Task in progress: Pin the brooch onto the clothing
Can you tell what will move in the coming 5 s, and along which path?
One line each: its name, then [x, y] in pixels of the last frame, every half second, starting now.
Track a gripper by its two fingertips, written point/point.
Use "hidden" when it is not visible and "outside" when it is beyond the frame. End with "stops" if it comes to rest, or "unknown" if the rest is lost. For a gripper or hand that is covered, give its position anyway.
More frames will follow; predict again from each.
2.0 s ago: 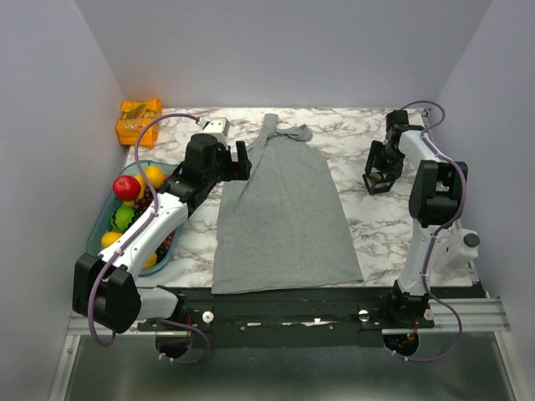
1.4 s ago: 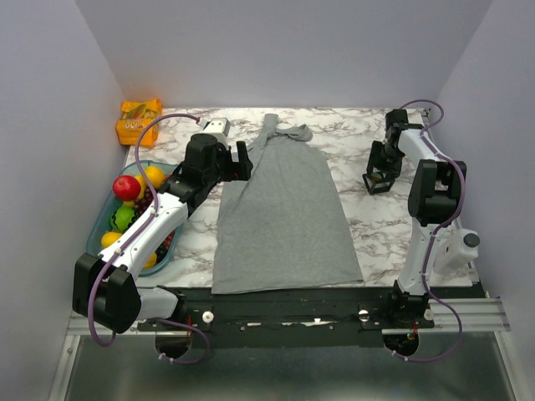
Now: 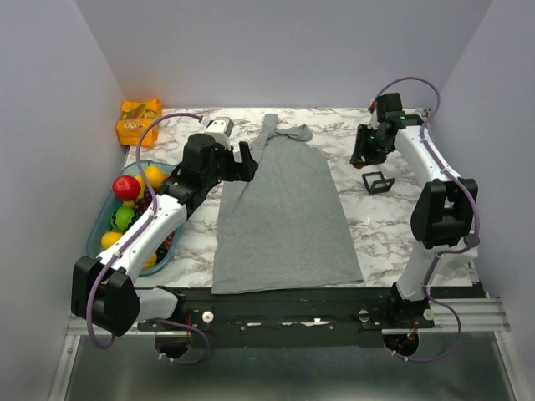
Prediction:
small round brooch: [359, 165] [303, 190] [300, 202] [298, 212] [298, 216] [297, 218] [297, 220] [299, 214] [294, 191] stops
robot's left gripper: [232, 161]/[257, 165] [261, 172]/[276, 189] [273, 180]/[280, 206] [285, 185]/[286, 212] [289, 197]/[288, 217] [292, 206]/[291, 216] [293, 214]/[293, 214] [295, 210]/[295, 210] [290, 191]/[290, 191] stops
robot's right gripper: [351, 162]/[363, 164] [296, 185]/[304, 186] [295, 197]/[299, 198] [293, 209]/[296, 211] [293, 211]/[295, 213] [292, 213]/[293, 216] [292, 213]/[293, 215] [293, 206]/[294, 209] [300, 200]/[307, 195] [303, 197]/[312, 191] [296, 195]/[302, 191]

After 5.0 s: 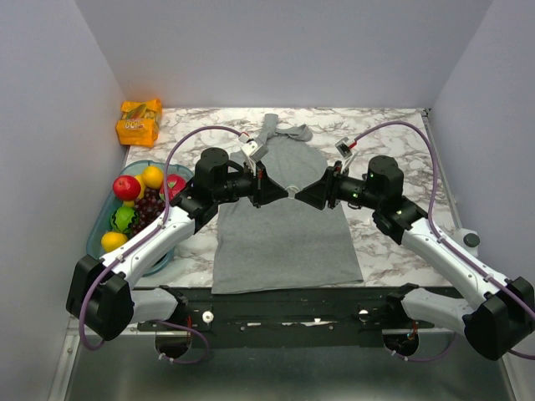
small round brooch: [293, 191] [292, 191] [291, 191] [289, 190] [289, 192] [287, 191] [276, 182] hidden hidden hidden hidden
robot's left gripper: [288, 192]/[288, 192] [288, 193]/[288, 193] [288, 193]/[288, 193] [287, 192]/[287, 192] [286, 194]/[286, 194] [287, 194]/[287, 194] [272, 184]/[272, 184] [236, 161]/[236, 161] [234, 168]/[234, 168] stops
robot's right gripper: [296, 195]/[302, 191] [294, 193]/[298, 190] [293, 191]/[295, 190] [291, 190]/[293, 189] [290, 194]/[292, 193] [292, 196]/[297, 193] [302, 192]/[315, 186] [293, 189]/[307, 186] [286, 200]/[302, 199] [331, 196]/[343, 197] [334, 207]/[344, 207]

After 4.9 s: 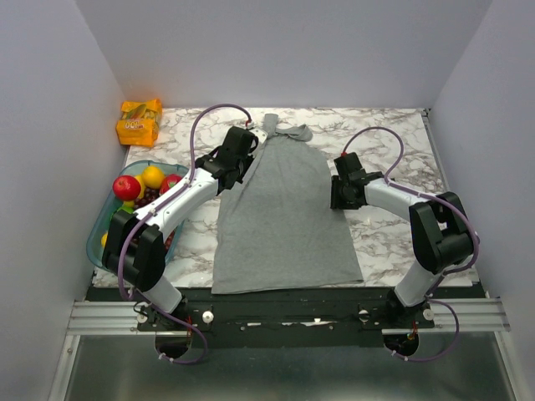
grey sleeveless top: [285, 216] [285, 216] [287, 216] [293, 217] stops
robot's left gripper: [234, 169]/[234, 169] [234, 168]/[234, 168] [236, 168]/[236, 168] [237, 168]/[237, 168] [246, 172]/[246, 172] [253, 167]/[253, 167] [257, 168]/[257, 168] [263, 171]/[263, 171] [259, 173]/[259, 173] [259, 178]/[259, 178] [265, 184]/[265, 184]
robot's right gripper: [334, 206]/[344, 207] [340, 208]/[340, 208] [344, 212]/[344, 212] [361, 216]/[361, 216] [359, 212]/[371, 214] [346, 195]/[364, 198] [348, 194]/[368, 198] [350, 195]/[370, 198] [350, 196]/[371, 199] stops

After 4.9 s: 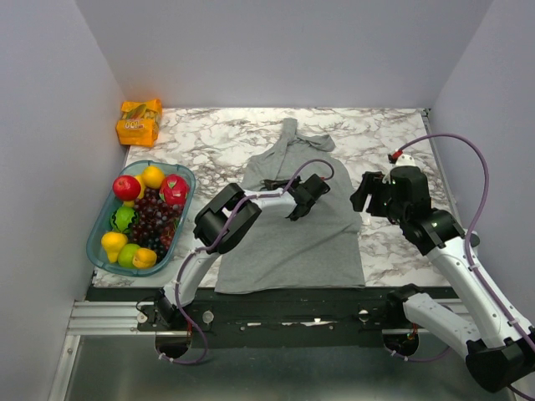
robot's left gripper: [265, 183]/[265, 183] [271, 184]/[271, 184] [278, 185]/[278, 185] [282, 182]/[282, 182] [281, 175]/[281, 175] [279, 172]/[279, 172] [277, 166]/[277, 166] stops
robot's right gripper: [353, 196]/[375, 199] [350, 201]/[372, 204] [347, 204]/[368, 207] [343, 206]/[364, 209] [329, 210]/[348, 213] [310, 201]/[328, 204] [300, 186]/[317, 188] [284, 174]/[300, 175] [277, 177]/[292, 176] [280, 178]/[286, 177] [282, 179]/[282, 179]

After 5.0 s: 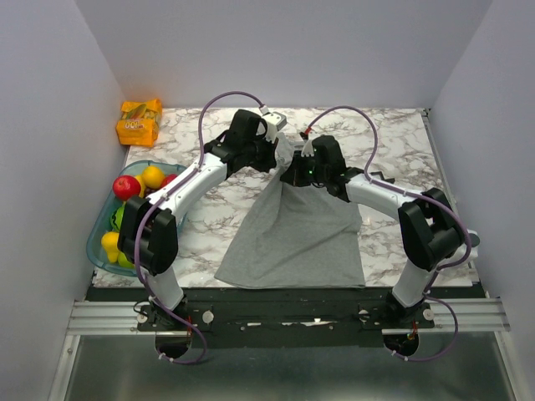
small round brooch: [273, 170] [273, 170] [274, 170] [281, 167] [284, 169] [285, 171] [286, 173] stops
robot's left gripper: [275, 164]/[275, 164] [276, 165]/[276, 165] [278, 165]/[278, 165] [280, 167]/[280, 167] [281, 168]/[281, 168] [282, 168]/[282, 168] [284, 172]/[284, 172] stops
robot's right gripper: [282, 179]/[282, 179] [281, 179]/[281, 179] [282, 177]/[282, 177] [283, 177]/[283, 177] [284, 179]/[287, 179] [293, 191]/[303, 190] [292, 180]/[300, 178] [291, 175]/[298, 173] [290, 176]/[295, 173] stops

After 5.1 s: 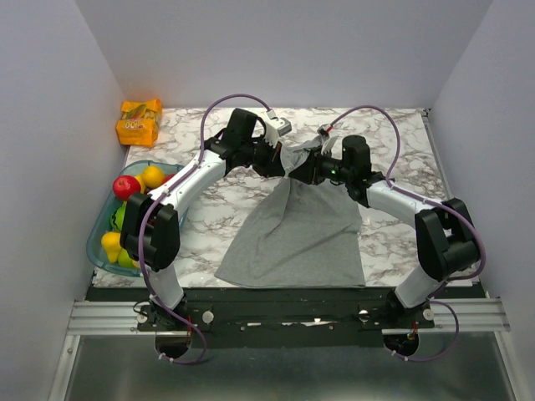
robot's right gripper: [289, 174]/[292, 173] [289, 176]/[292, 175] [289, 178]/[291, 177] [289, 180]/[291, 179] [289, 183]/[292, 182] [288, 183]/[292, 182] [292, 188]/[300, 183] [301, 185]/[309, 181] [297, 183]/[302, 179] [297, 184]/[300, 181] [294, 182]/[297, 180]

